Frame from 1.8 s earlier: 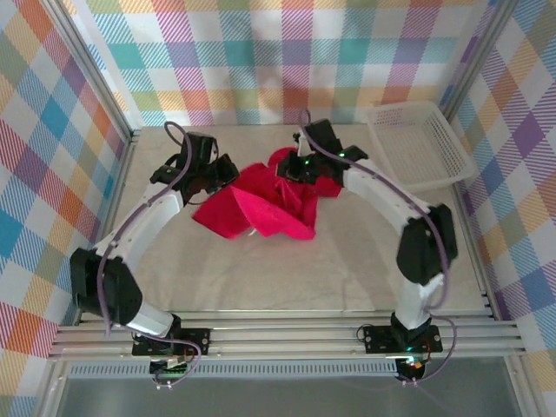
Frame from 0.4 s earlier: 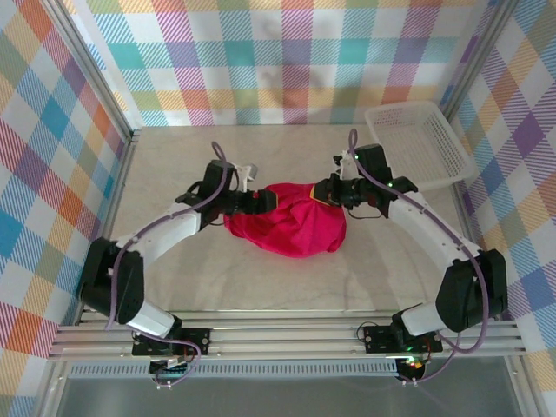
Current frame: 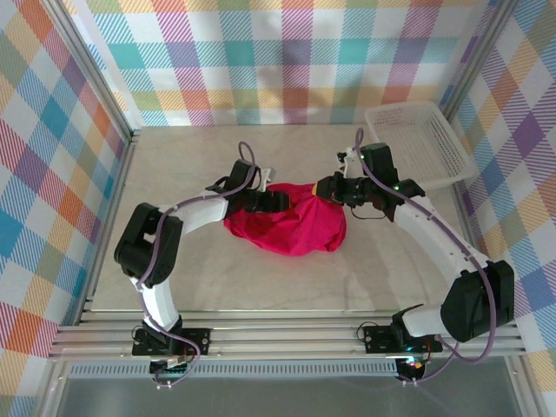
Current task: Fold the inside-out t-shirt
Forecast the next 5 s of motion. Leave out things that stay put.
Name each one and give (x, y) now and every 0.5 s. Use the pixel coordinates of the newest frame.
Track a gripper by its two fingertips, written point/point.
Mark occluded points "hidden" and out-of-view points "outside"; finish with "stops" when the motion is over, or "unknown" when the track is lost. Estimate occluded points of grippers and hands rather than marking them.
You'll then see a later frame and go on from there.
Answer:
red t-shirt: (288, 219) (273, 200) (268, 221) (270, 221) (267, 222) (270, 224) (277, 227) (278, 223) (284, 210) (286, 216) (289, 221)
robot's left gripper: (275, 204)/(288, 204) (239, 131)/(239, 131) (245, 190)/(245, 190) (246, 206)/(246, 206) (234, 204)/(234, 204) (227, 210)/(227, 210) (230, 210)/(230, 210) (220, 212)/(220, 212) (215, 209)/(217, 207) (265, 208)/(278, 215) (283, 212)/(296, 222)
robot's right gripper: (314, 191)/(314, 191) (338, 232)/(338, 232) (337, 237)/(340, 237) (282, 212)/(292, 213) (269, 210)/(270, 211) (302, 171)/(302, 171) (285, 217)/(302, 214) (300, 196)/(300, 196) (320, 173)/(320, 173) (318, 191)/(318, 191) (321, 187)/(321, 187)

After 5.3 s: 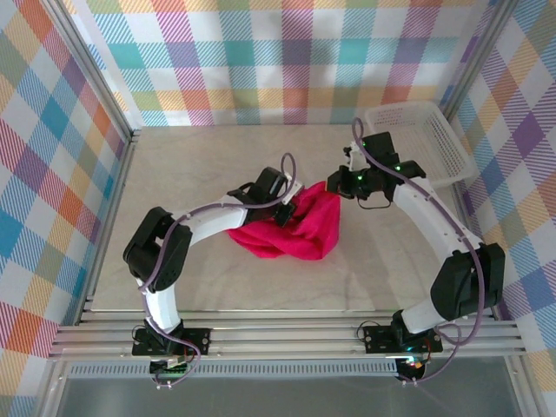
red t-shirt: (290, 224) (285, 225) (279, 226) (275, 225) (286, 224) (293, 225) (294, 227) (287, 218) (268, 194) (268, 205) (268, 215)
robot's left gripper: (291, 208)/(291, 208) (277, 168)/(277, 168) (266, 190)/(266, 190) (256, 178)/(256, 178) (225, 190)/(235, 184) (219, 221)/(233, 214) (223, 229)/(230, 225) (224, 197)/(224, 197) (159, 165)/(159, 165) (173, 194)/(180, 190) (275, 218)/(293, 228)
robot's right gripper: (328, 187)/(328, 187) (333, 193)/(333, 193) (313, 202)/(329, 204) (274, 231)/(286, 233) (316, 177)/(316, 177) (335, 203)/(351, 208) (321, 218)/(342, 222) (324, 199)/(324, 199) (373, 170)/(373, 170) (358, 190)/(358, 190) (344, 209)/(344, 209)

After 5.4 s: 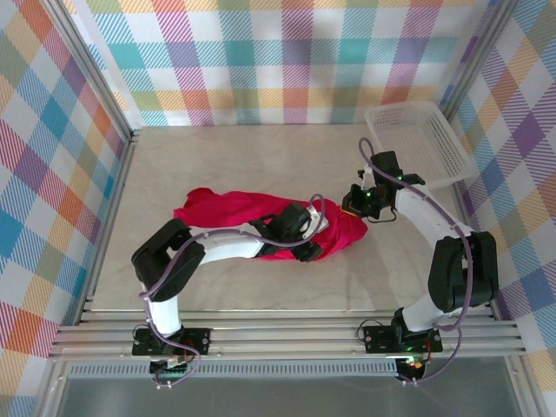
robot's left gripper: (304, 230)/(317, 248) (305, 219)/(305, 219) (286, 214)/(286, 214) (288, 214)/(288, 214) (288, 211)/(288, 211) (272, 200)/(272, 200) (277, 210)/(282, 209) (288, 220)/(297, 227) (301, 219)/(305, 223) (299, 205)/(299, 205) (293, 228)/(293, 228)
robot's right gripper: (344, 208)/(344, 208) (352, 209)/(352, 209) (343, 215)/(349, 217) (316, 222)/(323, 222) (298, 224)/(313, 227) (301, 212)/(301, 212) (322, 205)/(322, 205) (317, 212)/(317, 212) (317, 212)/(317, 212) (329, 216)/(329, 216) (335, 222)/(335, 222)

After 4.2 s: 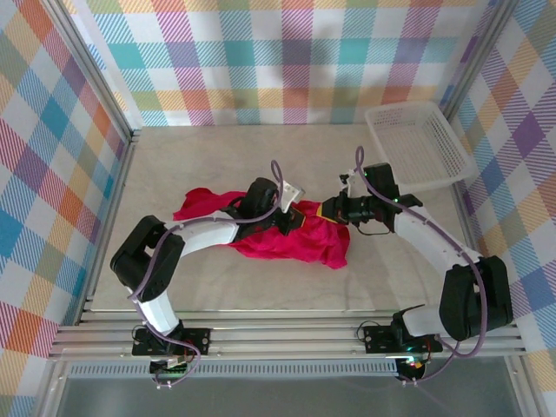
robot's left gripper: (303, 217)/(303, 217) (294, 201)/(294, 201) (297, 253)/(297, 253) (290, 241)/(299, 249) (305, 231)/(312, 239) (310, 230)/(310, 230) (295, 208)/(295, 208) (294, 208)/(294, 208) (273, 206)/(282, 209) (246, 214)/(255, 214) (259, 220)/(268, 220)
robot's right gripper: (318, 213)/(318, 213) (335, 219)/(335, 219) (339, 220)/(339, 220) (331, 228)/(342, 231) (341, 231)/(348, 233) (321, 241)/(333, 245) (335, 236)/(335, 236) (325, 238)/(336, 243) (314, 236)/(324, 240) (276, 233)/(293, 235) (289, 237)/(289, 237)

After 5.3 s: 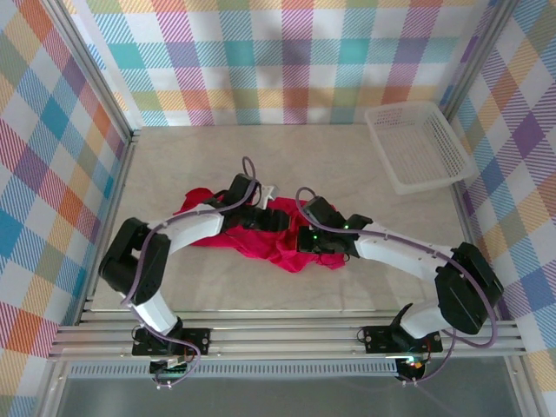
robot's left gripper: (277, 224)/(289, 224) (299, 208)/(299, 208) (302, 196)/(302, 196) (301, 198)/(301, 198) (301, 200)/(301, 200) (268, 206)/(274, 204) (257, 211)/(265, 210) (301, 226)/(309, 231) (319, 232)/(324, 236) (321, 219)/(321, 219) (321, 206)/(321, 206)
robot's right gripper: (301, 244)/(301, 244) (325, 253)/(325, 253) (321, 242)/(330, 245) (310, 223)/(319, 227) (306, 210)/(306, 210) (342, 179)/(342, 179) (337, 215)/(337, 215) (337, 220)/(337, 220) (339, 220)/(339, 220) (348, 234)/(348, 234) (344, 223)/(352, 229)

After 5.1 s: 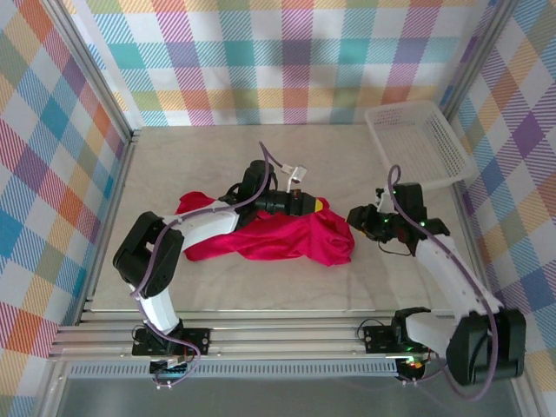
red t-shirt: (266, 228) (265, 228) (265, 228) (264, 228) (264, 228) (267, 226) (269, 227) (270, 228) (271, 228) (272, 228) (246, 208)
robot's left gripper: (322, 206)/(322, 206) (322, 200)/(322, 200) (317, 194)/(317, 194) (315, 197)/(315, 197) (314, 197)/(314, 197) (305, 190)/(305, 190) (297, 187)/(299, 187) (269, 203)/(276, 202) (181, 233)/(193, 225) (180, 247)/(189, 241) (150, 181)/(150, 181)
robot's right gripper: (347, 220)/(352, 224) (319, 228)/(319, 228) (308, 236)/(324, 244) (319, 223)/(325, 225) (311, 228)/(326, 234) (333, 204)/(333, 204) (341, 201)/(341, 201) (352, 208)/(352, 208) (369, 195)/(369, 195) (370, 192)/(370, 192) (402, 159)/(402, 159)

